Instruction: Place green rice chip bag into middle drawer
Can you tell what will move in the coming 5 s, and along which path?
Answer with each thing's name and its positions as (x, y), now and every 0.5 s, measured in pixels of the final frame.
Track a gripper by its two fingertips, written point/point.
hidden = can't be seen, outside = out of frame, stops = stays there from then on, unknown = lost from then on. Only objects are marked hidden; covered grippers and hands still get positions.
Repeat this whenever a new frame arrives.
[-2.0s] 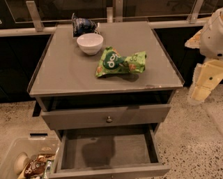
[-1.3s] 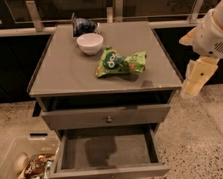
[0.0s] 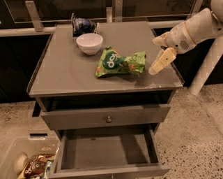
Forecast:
green rice chip bag: (120, 63) (120, 63) (120, 63) (119, 63) (119, 62) (118, 62) (118, 62) (120, 64) (125, 74) (133, 93) (142, 120)
robot gripper: (152, 72)/(153, 41) (141, 73)/(142, 43) (133, 76)/(134, 47) (133, 76)/(134, 48) (132, 74)/(133, 52) (131, 73)/(132, 54) (131, 72)/(132, 55) (133, 74)/(134, 56) (141, 84)/(139, 64) (153, 103)/(148, 80) (164, 132)/(157, 107)

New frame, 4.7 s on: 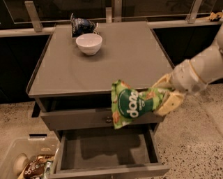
green rice chip bag: (137, 103) (145, 129) (146, 142) (143, 148) (140, 150) (134, 146) (129, 143) (125, 147) (119, 153) stops
robot gripper: (158, 113)/(151, 89) (167, 142)/(160, 116) (165, 155)/(160, 131) (158, 160)/(155, 139) (153, 160)/(151, 142) (146, 155)/(145, 138) (141, 151)/(139, 135) (136, 156)/(136, 140) (130, 162)/(130, 146) (130, 162)/(130, 146) (130, 163)/(131, 144)

